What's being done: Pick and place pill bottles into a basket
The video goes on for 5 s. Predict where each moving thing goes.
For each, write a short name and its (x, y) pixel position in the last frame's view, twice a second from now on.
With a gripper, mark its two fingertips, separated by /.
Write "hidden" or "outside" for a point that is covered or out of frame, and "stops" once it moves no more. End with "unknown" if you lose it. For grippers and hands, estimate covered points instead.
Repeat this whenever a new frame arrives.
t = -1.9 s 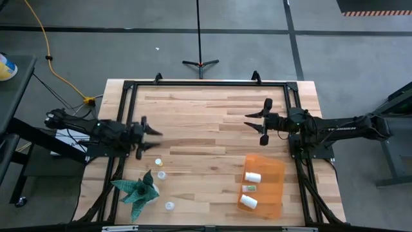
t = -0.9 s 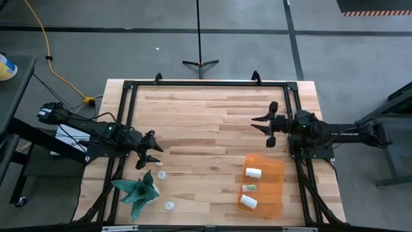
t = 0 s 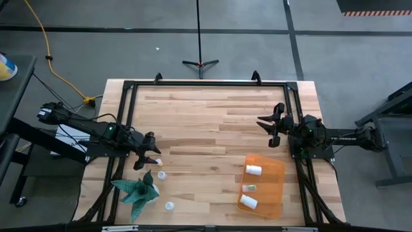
small amber pill bottle: (159, 162) (159, 162) (159, 162) (159, 161) (161, 160) (170, 152) (176, 146) (177, 144) (177, 144) (177, 140) (177, 138)
robot's left gripper: (161, 153)/(158, 164) (160, 154)/(157, 165) (161, 155)/(158, 165) (161, 156)/(159, 166) (163, 157)/(162, 164) (171, 151)/(169, 158) (176, 142)/(175, 150) (177, 141)/(176, 148) (177, 140)/(176, 148) (177, 137)/(176, 145) (176, 134)/(176, 142)
robot's right gripper: (257, 122)/(257, 118) (257, 121)/(257, 117) (256, 121)/(257, 117) (256, 121)/(257, 117) (256, 121)/(257, 117) (257, 120)/(257, 117) (252, 122)/(253, 117) (224, 134)/(225, 123) (192, 143)/(190, 132) (184, 147)/(181, 137) (182, 144)/(180, 133)

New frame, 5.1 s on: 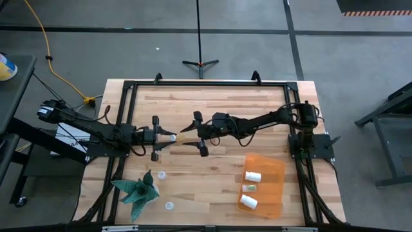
small amber pill bottle: (177, 137) (177, 137) (177, 137) (177, 137) (177, 137) (177, 137) (177, 138) (179, 139) (181, 140) (203, 148) (225, 158)
robot's right gripper: (182, 143)/(180, 132) (181, 142)/(180, 131) (180, 142)/(179, 130) (180, 142)/(179, 130) (180, 141)/(179, 132) (180, 139)/(180, 135) (180, 140)/(180, 135) (180, 138)/(180, 133) (185, 142)/(184, 138) (203, 152)/(203, 148) (234, 165)/(235, 161)

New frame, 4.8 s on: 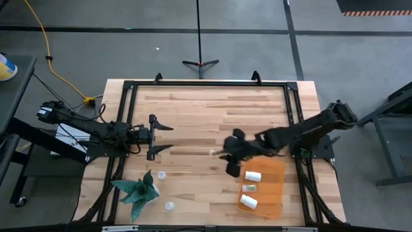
small amber pill bottle: (216, 153) (238, 164) (256, 171) (255, 166) (255, 167) hidden hidden hidden (255, 169) stops
robot's left gripper: (174, 129)/(173, 146) (174, 129)/(173, 146) (174, 129)/(173, 146) (174, 129)/(173, 146) (174, 129)/(173, 146) (174, 130)/(173, 147) (174, 130)/(173, 147) (174, 130)/(174, 147) (174, 132)/(174, 148) (176, 134)/(175, 149) (186, 138)/(186, 153)
robot's right gripper: (219, 158)/(220, 154) (250, 174)/(251, 170) (261, 172)/(262, 168) (258, 168)/(259, 164) (257, 170)/(259, 164) (239, 172)/(241, 162) (223, 159)/(223, 153) (227, 140)/(227, 136) (253, 131)/(253, 127) (256, 128)/(257, 124) (256, 128)/(257, 124)

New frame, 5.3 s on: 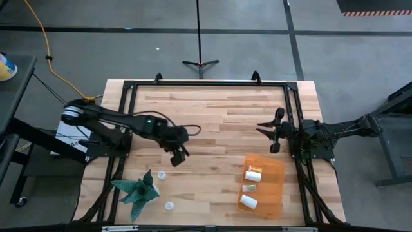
translucent white-capped pill bottle: (162, 175) (162, 175) (162, 175) (162, 175) (162, 175) hidden hidden (235, 134) (237, 135) stops
robot's left gripper: (180, 148)/(185, 160) (163, 165)/(174, 173) (159, 170)/(170, 178) (158, 170)/(169, 180) (159, 172)/(167, 182) (163, 174)/(166, 180) (196, 151)/(198, 158) (231, 132)/(233, 140) (236, 132)/(238, 140) stops
robot's right gripper: (256, 128)/(257, 125) (255, 130)/(256, 127) (255, 131)/(256, 127) (255, 131)/(256, 127) (255, 131)/(255, 127) (254, 131)/(255, 127) (255, 134)/(255, 129) (254, 146)/(254, 134) (251, 146)/(253, 135) (241, 144)/(243, 134) (235, 143)/(237, 133)

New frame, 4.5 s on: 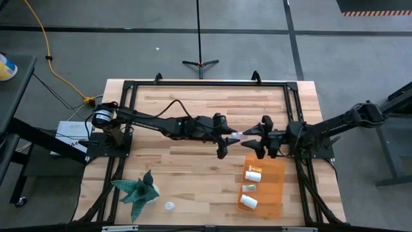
translucent white-capped pill bottle: (239, 136) (239, 137) (239, 137) (239, 138) (245, 142) (256, 153) hidden hidden hidden (274, 169) (274, 169)
robot's left gripper: (237, 132)/(239, 140) (237, 134)/(239, 142) (237, 135)/(239, 143) (237, 133)/(239, 145) (223, 125)/(227, 139) (220, 129)/(223, 143) (218, 130)/(221, 143) (217, 130)/(220, 143) (215, 130)/(219, 143) (213, 131)/(216, 144) (209, 132)/(213, 144)
robot's right gripper: (241, 144)/(243, 134) (235, 143)/(237, 133) (236, 142)/(237, 135) (236, 141)/(237, 135) (241, 146)/(240, 139) (256, 160)/(255, 154) (270, 170)/(269, 164) (273, 174)/(272, 166) (264, 170)/(262, 159) (256, 159)/(253, 149) (257, 139)/(256, 132)

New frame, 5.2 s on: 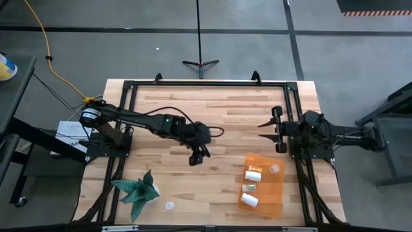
translucent white-capped pill bottle: (170, 206) (170, 206) hidden hidden hidden (160, 210) stops
robot's left gripper: (207, 143)/(208, 155) (198, 170)/(198, 183) (184, 194)/(185, 208) (172, 201)/(173, 216) (169, 200)/(170, 214) (162, 203)/(171, 212) (171, 195)/(183, 201) (176, 200)/(187, 206) (159, 212)/(170, 216) (155, 212)/(166, 215) (156, 212)/(166, 216)

